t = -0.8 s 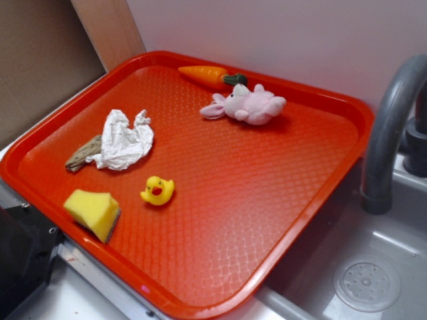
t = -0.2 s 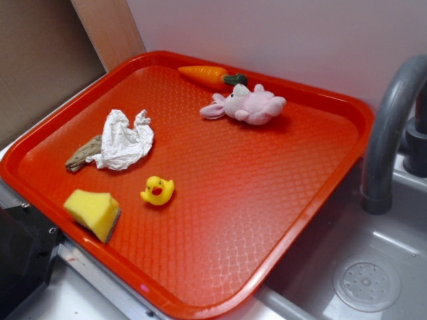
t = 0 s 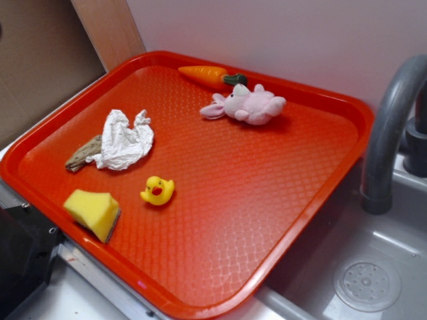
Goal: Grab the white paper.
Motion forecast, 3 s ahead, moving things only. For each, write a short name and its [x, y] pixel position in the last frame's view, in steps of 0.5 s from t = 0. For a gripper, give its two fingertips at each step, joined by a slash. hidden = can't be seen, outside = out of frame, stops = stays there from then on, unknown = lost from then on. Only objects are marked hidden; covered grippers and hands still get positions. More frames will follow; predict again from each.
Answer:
crumpled white paper: [125, 141] [125, 141] [125, 141] [126, 140] [121, 141] [132, 113] [139, 96]
robot's right gripper: outside [55, 64]/[107, 75] [87, 106]/[132, 107] [119, 126]/[150, 125] [124, 121]/[143, 123] [150, 80]/[161, 88] [150, 53]/[158, 63]

